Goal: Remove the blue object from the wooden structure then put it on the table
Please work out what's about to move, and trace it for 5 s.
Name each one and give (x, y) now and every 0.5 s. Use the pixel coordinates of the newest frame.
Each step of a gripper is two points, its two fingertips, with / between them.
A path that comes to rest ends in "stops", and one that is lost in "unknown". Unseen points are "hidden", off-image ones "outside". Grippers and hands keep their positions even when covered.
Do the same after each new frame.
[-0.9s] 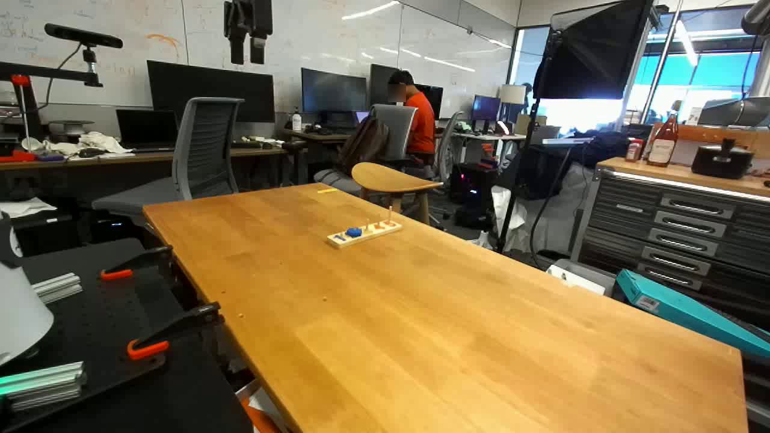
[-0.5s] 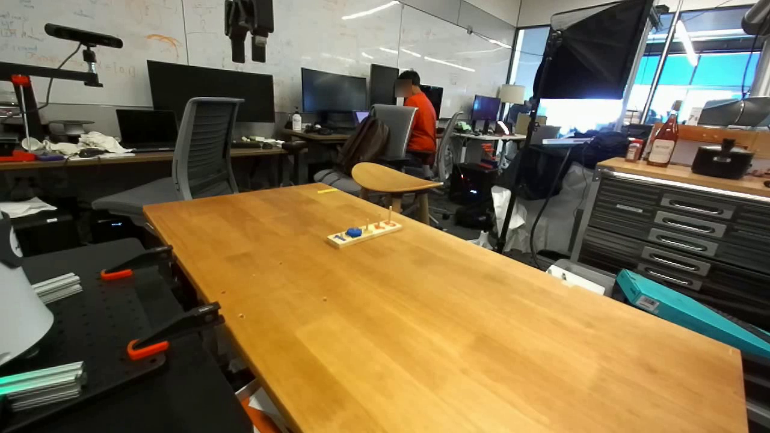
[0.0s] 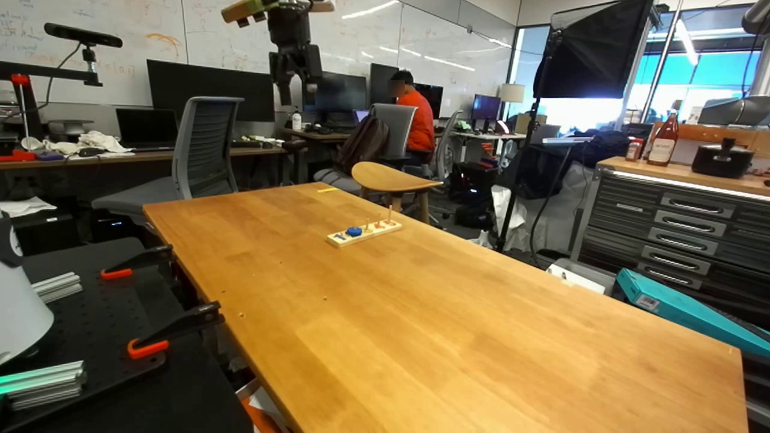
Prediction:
blue disc: (354, 232) (354, 232) (354, 232) (354, 232) (354, 232) (354, 232) (354, 232) (354, 232) (354, 232) (354, 231) (362, 217)
gripper: (309, 103)/(286, 104) (352, 164)/(329, 161) (365, 204)/(344, 198) (361, 220)/(341, 212) (361, 222)/(343, 213) (364, 224)/(346, 216) (364, 225)/(346, 216) (362, 231)/(345, 223) (362, 234)/(351, 227) (362, 234)/(355, 229) (367, 217)/(359, 212)

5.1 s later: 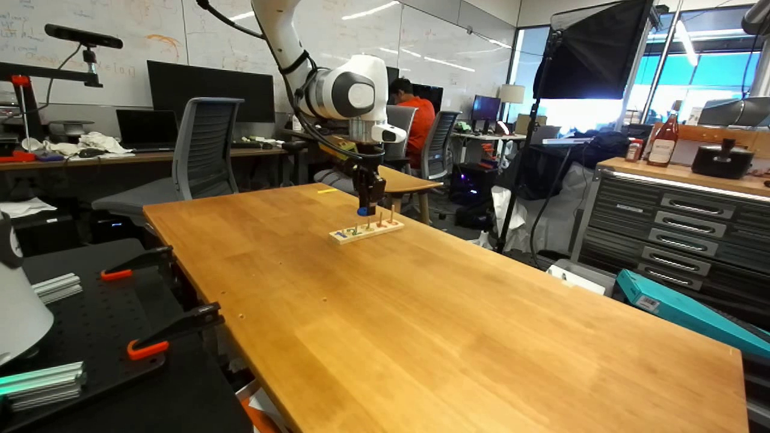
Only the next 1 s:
blue disc: (365, 212) (385, 247) (387, 259)
gripper: (371, 214)/(364, 210) (391, 250)/(385, 244) (398, 250)/(384, 238)

